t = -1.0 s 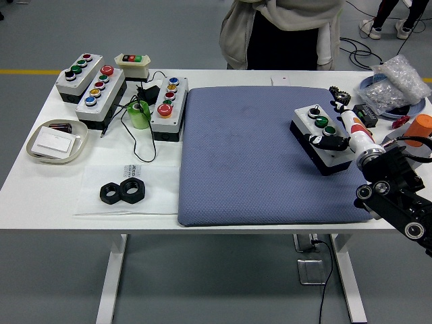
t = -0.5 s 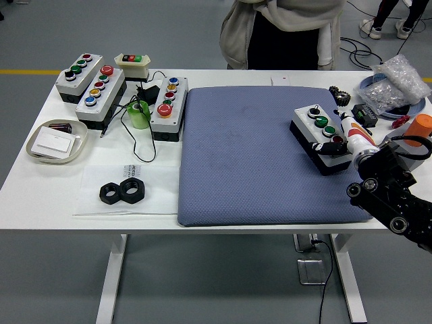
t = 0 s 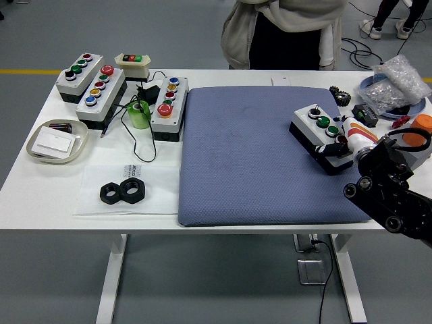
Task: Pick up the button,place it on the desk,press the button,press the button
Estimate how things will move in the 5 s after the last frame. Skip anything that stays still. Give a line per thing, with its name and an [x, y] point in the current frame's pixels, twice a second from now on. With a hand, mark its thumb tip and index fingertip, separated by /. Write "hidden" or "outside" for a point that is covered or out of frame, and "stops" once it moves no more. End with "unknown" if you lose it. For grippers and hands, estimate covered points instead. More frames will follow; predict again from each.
grey four-button control box: [323, 139] [325, 136] [277, 142] [261, 170] [258, 174] [263, 173] stops
five-fingered robot hand: [317, 149]/[334, 119] [321, 148]/[334, 115] [281, 158]/[281, 118] [271, 186]/[258, 147] [267, 188]/[250, 140] [273, 184]/[256, 132] [283, 165]/[272, 107] [298, 158]/[288, 123] [304, 165]/[291, 154] [304, 173]/[292, 159] [299, 161]/[286, 148]

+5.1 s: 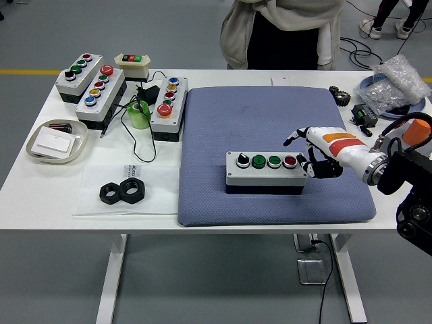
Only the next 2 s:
five-fingered robot hand: [298, 157]/[284, 144] [288, 168]/[275, 155] [292, 152]/[281, 132] [301, 118]/[293, 87] [347, 74]/[364, 43]

